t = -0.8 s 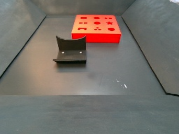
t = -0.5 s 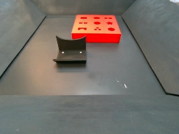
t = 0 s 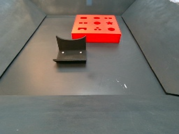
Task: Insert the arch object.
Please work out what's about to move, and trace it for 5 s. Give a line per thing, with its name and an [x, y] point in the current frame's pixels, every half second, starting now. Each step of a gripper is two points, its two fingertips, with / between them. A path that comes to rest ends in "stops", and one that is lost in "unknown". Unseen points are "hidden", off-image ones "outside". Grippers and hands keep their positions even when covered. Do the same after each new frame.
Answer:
blue arch peg: [89, 1] [83, 4] [78, 7] [77, 9] [77, 10] [78, 12] [79, 13] [80, 15] [82, 16] stops
robot gripper: outside outside [81, 5]/[76, 4] [78, 8]/[76, 6] [78, 9]/[77, 7] [78, 10]/[78, 8] [78, 12]/[78, 10] [79, 13]/[80, 12] [82, 15]/[82, 13] stops

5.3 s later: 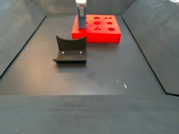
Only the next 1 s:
blue arch peg: [82, 17] [82, 20] [82, 23]
robot gripper: [82, 16]/[82, 14] [82, 18]/[82, 17] [82, 21]/[82, 19]

